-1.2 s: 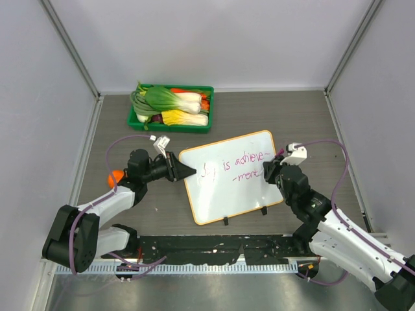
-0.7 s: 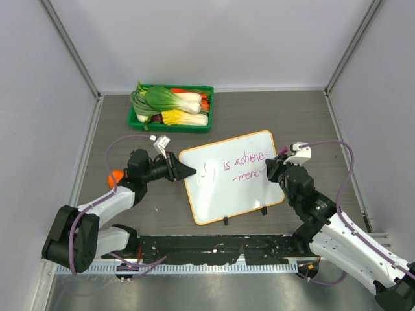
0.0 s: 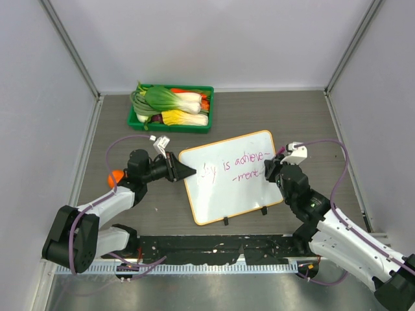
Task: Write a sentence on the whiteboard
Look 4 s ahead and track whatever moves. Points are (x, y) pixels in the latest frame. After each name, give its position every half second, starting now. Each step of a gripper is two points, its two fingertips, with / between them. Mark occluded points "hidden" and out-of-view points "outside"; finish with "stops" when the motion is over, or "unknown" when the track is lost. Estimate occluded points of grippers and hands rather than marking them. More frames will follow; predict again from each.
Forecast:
white marker with magenta cap: (272, 161) (279, 159) (275, 160) (271, 162) (274, 163) (274, 166) (274, 179) (275, 203) (276, 228)
robot's left gripper: (192, 170)/(194, 171) (192, 170)/(194, 171) (183, 171)/(194, 173) (165, 167)/(182, 167) (161, 175)/(179, 170) (159, 177)/(177, 170) (156, 177)/(174, 169) (150, 168)/(169, 160) (150, 164)/(169, 156)
robot's right gripper: (267, 161)/(270, 161) (272, 158)/(276, 159) (267, 161)/(270, 162) (259, 164)/(262, 165) (269, 165)/(273, 166) (269, 166)/(272, 167) (265, 175)/(268, 176) (264, 199)/(268, 200) (259, 200)/(276, 208)

